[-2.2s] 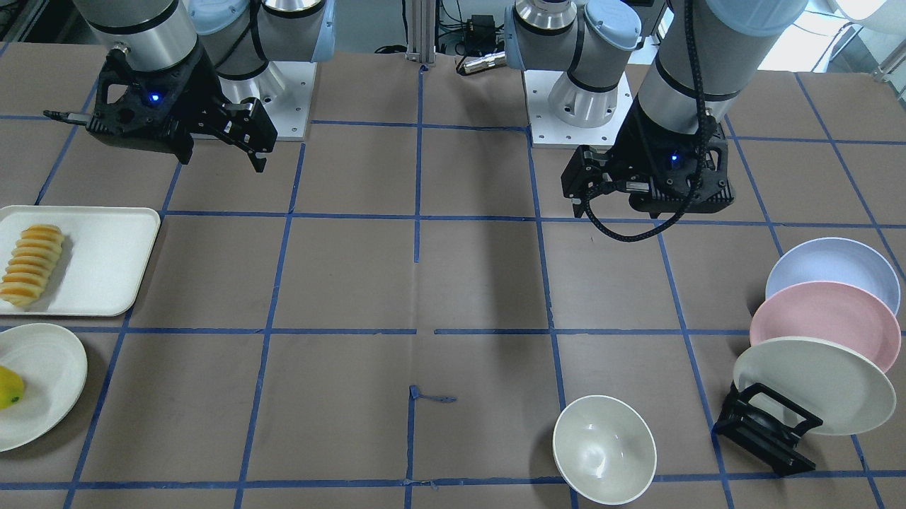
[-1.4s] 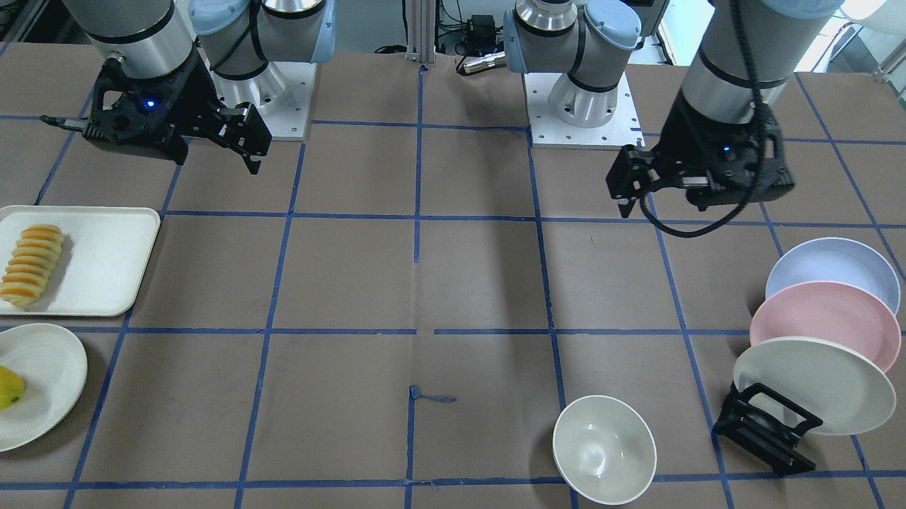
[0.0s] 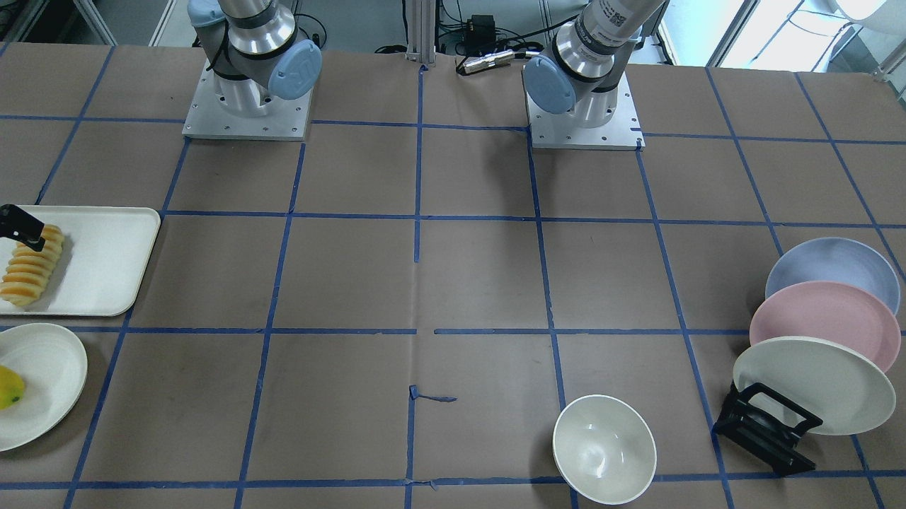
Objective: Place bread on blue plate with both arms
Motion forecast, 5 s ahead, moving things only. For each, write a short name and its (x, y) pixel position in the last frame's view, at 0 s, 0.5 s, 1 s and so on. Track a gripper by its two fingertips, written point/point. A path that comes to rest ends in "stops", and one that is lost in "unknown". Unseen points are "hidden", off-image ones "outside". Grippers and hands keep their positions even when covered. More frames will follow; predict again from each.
ridged golden bread loaf: (31, 264) (31, 264) (32, 264) (33, 263) (40, 258) (49, 249) (58, 241) (96, 232) (153, 222) (207, 213) (210, 213)
blue plate: (832, 281) (832, 281) (832, 281) (832, 281) (837, 277) (845, 271) (852, 266) (827, 247) (780, 218) (727, 197) (599, 259)
robot's left gripper: outside outside/(889, 286) (899, 250)/(880, 271) (888, 252)/(871, 270) (876, 257)/(869, 264) (874, 258)/(874, 258) (891, 243)/(891, 243) outside (895, 149)/(895, 149) (777, 170)/(777, 170) (640, 245)/(640, 245)
robot's right gripper: (40, 245)/outside (32, 267)/outside (54, 273)/(6, 266) (55, 271)/(13, 264) (33, 264)/(19, 261) (19, 253)/(11, 252) (48, 251)/(42, 249) (104, 235)/(97, 233) (168, 225)/(161, 223) (212, 218)/(205, 216) (216, 219)/(209, 217)

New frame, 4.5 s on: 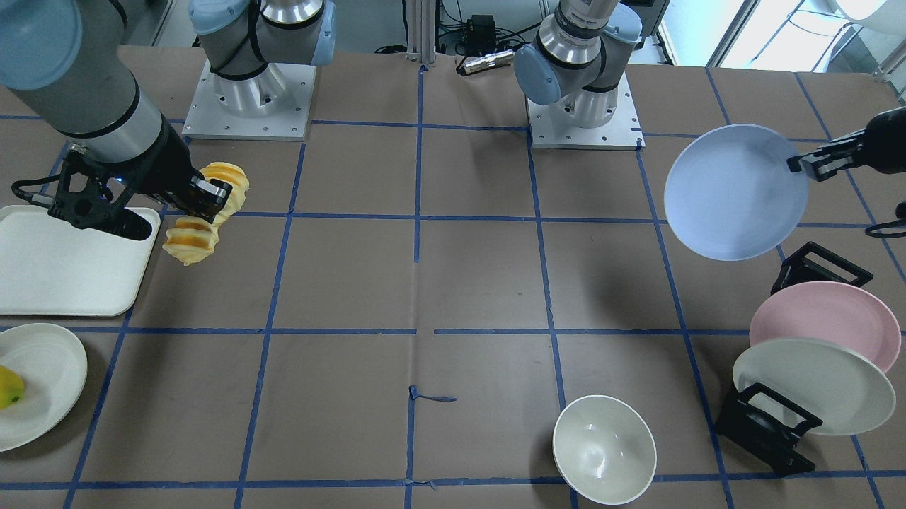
ridged golden bread loaf: (207, 213) (210, 213) (213, 213) (248, 230) (293, 251) (340, 281) (386, 311) (419, 327) (428, 326) (438, 325) (447, 324)
blue plate: (736, 192) (608, 255) (480, 318) (442, 336) (431, 340) stops
robot's left gripper: (786, 167)/(786, 167) (650, 238)/(650, 238) (523, 311)/(523, 311) (485, 327)/(485, 327) (496, 329)/(473, 330) (551, 289)/(498, 296) (616, 225)/(557, 234) (640, 212)/(577, 220) (647, 214)/(582, 221) stops
robot's right gripper: (211, 218)/(205, 216) (216, 219)/(209, 217) (218, 218)/(212, 216) (233, 220)/(226, 219) (290, 251)/(283, 250) (344, 275)/(338, 275) (390, 301)/(384, 301) (423, 320)/(417, 319) (437, 317)/(417, 316) (450, 319)/(398, 315) (393, 321)/(336, 318)

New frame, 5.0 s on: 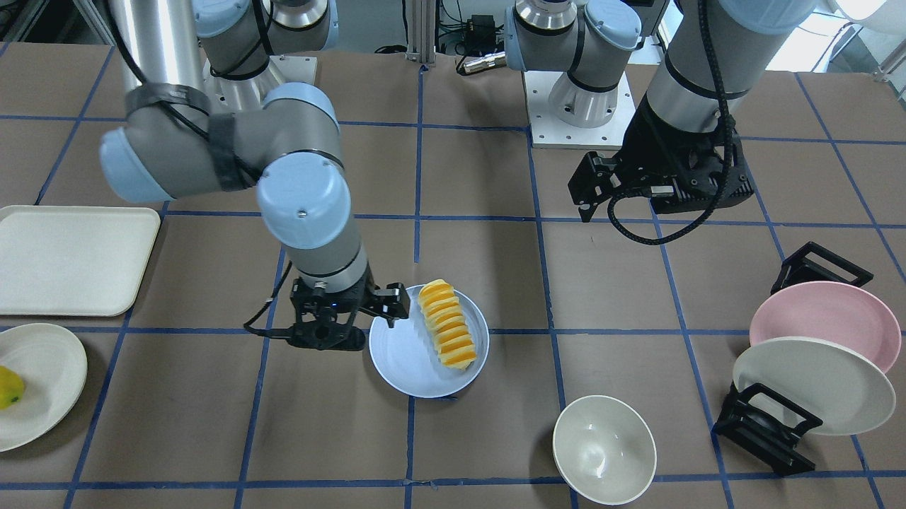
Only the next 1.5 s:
robot's right gripper: (387, 321)/(330, 317) (259, 273)/(194, 269) (222, 189)/(152, 182) (244, 169)/(173, 163)

